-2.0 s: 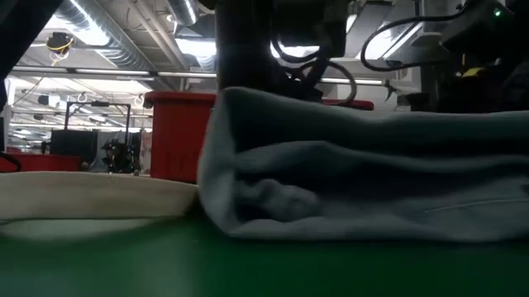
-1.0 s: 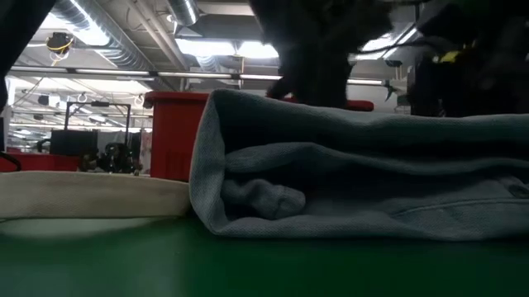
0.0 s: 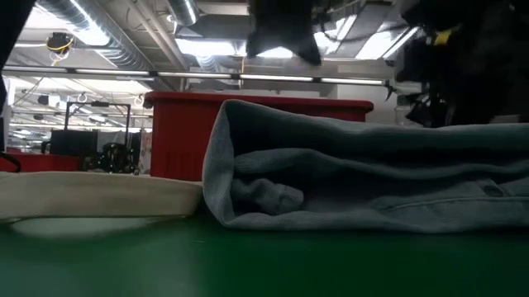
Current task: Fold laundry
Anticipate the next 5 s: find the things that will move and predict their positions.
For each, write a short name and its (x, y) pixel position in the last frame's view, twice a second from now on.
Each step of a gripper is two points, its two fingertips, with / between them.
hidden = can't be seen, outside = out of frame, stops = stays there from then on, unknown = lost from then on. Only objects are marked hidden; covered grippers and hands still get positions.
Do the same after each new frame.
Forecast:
light blue jeans: (362, 172) (362, 172) (362, 178) (363, 188) (364, 196) (366, 197) stops
robot's left gripper: (319, 67)/(319, 67) (325, 14)/(325, 13) (287, 142)/(287, 142) (261, 229)/(261, 229) (231, 138)/(230, 138) (239, 172)/(239, 172) (220, 223)/(220, 223) (266, 156)/(266, 156) (273, 159)/(282, 152) (270, 160)/(286, 147) (271, 158)/(286, 146)
robot's right gripper: (448, 150)/(435, 155) outside/(502, 119) outside/(520, 173) outside outside outside outside outside outside outside outside

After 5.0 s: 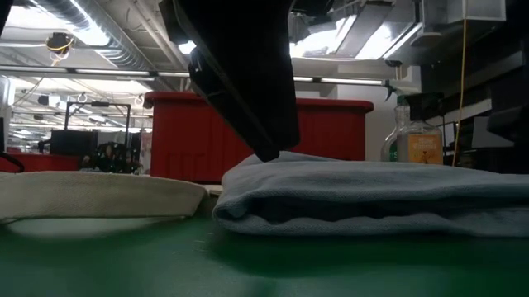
light blue jeans: (369, 198) (370, 197) (371, 197) (372, 197) (379, 175) (383, 127) (386, 106) (400, 108) (405, 130) (407, 147) (410, 147)
robot's left gripper: (271, 158)/(286, 146) (256, 154)/(256, 141) (234, 183)/(226, 192) (244, 224)/(242, 242) (256, 177)/(256, 176) outside outside outside (297, 58)/(297, 57) (296, 100)/(297, 100) (313, 100)/(313, 100)
robot's right gripper: outside outside outside outside outside outside outside outside outside (494, 101)/(492, 106) (484, 113)/(484, 116)

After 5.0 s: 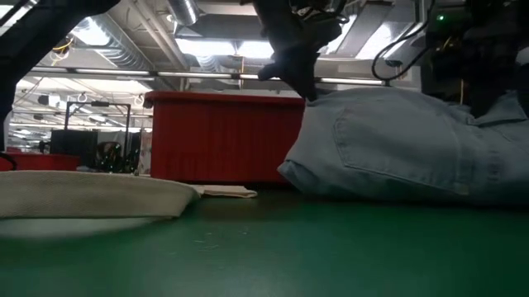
light blue jeans: (410, 147) (410, 147) (412, 151) (417, 159) (420, 164) (420, 165) (420, 165) (419, 166) (418, 167) (416, 172) (412, 177)
robot's left gripper: (313, 100)/(313, 100) (322, 96)/(322, 95) (328, 104)/(329, 104) (333, 121)/(333, 121) (336, 132)/(337, 131) (332, 134)/(337, 133) (331, 123)/(342, 123) (354, 90)/(361, 88) (359, 127)/(366, 125) (360, 167)/(368, 166) (347, 194)/(355, 194)
robot's right gripper: (484, 113)/(484, 116) (482, 118)/(482, 121) (477, 125)/(478, 127) (481, 137)/(482, 137) (491, 149)/(493, 149) stops

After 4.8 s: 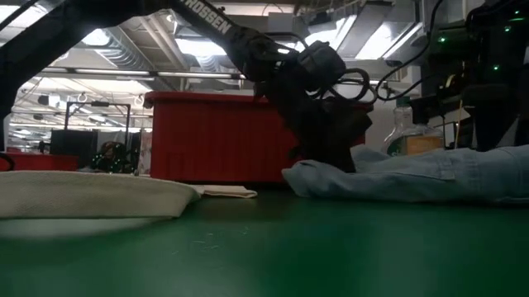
robot's left gripper: (343, 194)/(351, 193) (350, 191)/(360, 190) (392, 136)/(406, 128) (365, 106)/(375, 100) (309, 132)/(313, 129) (306, 148)/(308, 145) (307, 150)/(309, 148) (311, 150)/(313, 147) (311, 150)/(313, 147) (314, 149)/(316, 147) (315, 149)/(317, 146)
robot's right gripper: (490, 149)/(494, 150) (488, 133)/(489, 137) (480, 104)/(481, 114) (483, 95)/(483, 107) (478, 91)/(478, 105) (465, 81)/(463, 96) (475, 117)/(468, 123) (496, 154)/(486, 154) (507, 165)/(499, 164) (511, 163)/(508, 163) (518, 163)/(509, 162)

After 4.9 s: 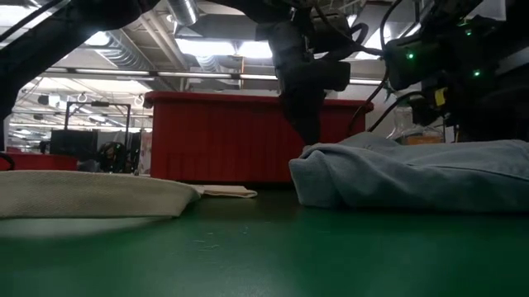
light blue jeans: (413, 175) (414, 175) (414, 175) (414, 175) (414, 176) (412, 174) (410, 171) (411, 163) (413, 158) (415, 162) (417, 166)
robot's left gripper: (315, 149)/(317, 146) (315, 149)/(317, 146) (315, 149)/(317, 146) (314, 149)/(316, 147) (315, 149)/(317, 147) (310, 167)/(312, 166) (314, 157)/(314, 157) (332, 122)/(332, 122) (359, 107)/(359, 107) (362, 120)/(362, 120) (351, 135)/(351, 135)
robot's right gripper: (516, 163)/(508, 163) (526, 137)/(514, 138) (518, 157)/(508, 159) (524, 165)/(513, 165) (513, 167)/(507, 167) (512, 167)/(512, 167) (513, 153)/(513, 153) (523, 125)/(523, 125) (527, 123)/(527, 123) outside (524, 128)/(524, 128)

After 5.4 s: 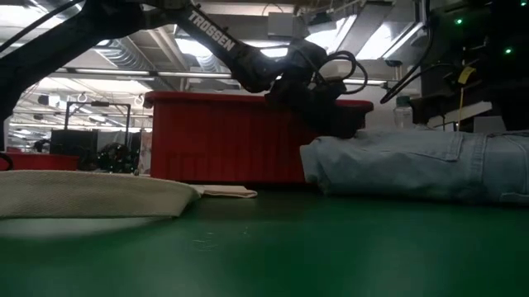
light blue jeans: (417, 167) (415, 172) (413, 173) (413, 173) (413, 173) (413, 173) (413, 173) (415, 178) (412, 178) (423, 174) (425, 173)
robot's left gripper: (349, 135)/(351, 136) (351, 130)/(358, 131) (337, 131)/(345, 133) (357, 111)/(363, 112) (348, 116)/(355, 117) (339, 135)/(345, 135) (340, 136)/(347, 136) (293, 129)/(298, 130) (288, 55)/(292, 51) (288, 37)/(292, 30) (281, 15)/(286, 0)
robot's right gripper: (523, 128)/(523, 128) (520, 129)/(521, 125) (518, 129)/(519, 124) (523, 130)/(523, 125) (527, 131)/(527, 127) (478, 135)/(478, 135) (416, 150)/(420, 148) (424, 200)/(425, 195) (457, 206)/(448, 201) (470, 129)/(452, 127) (403, 94)/(391, 94)

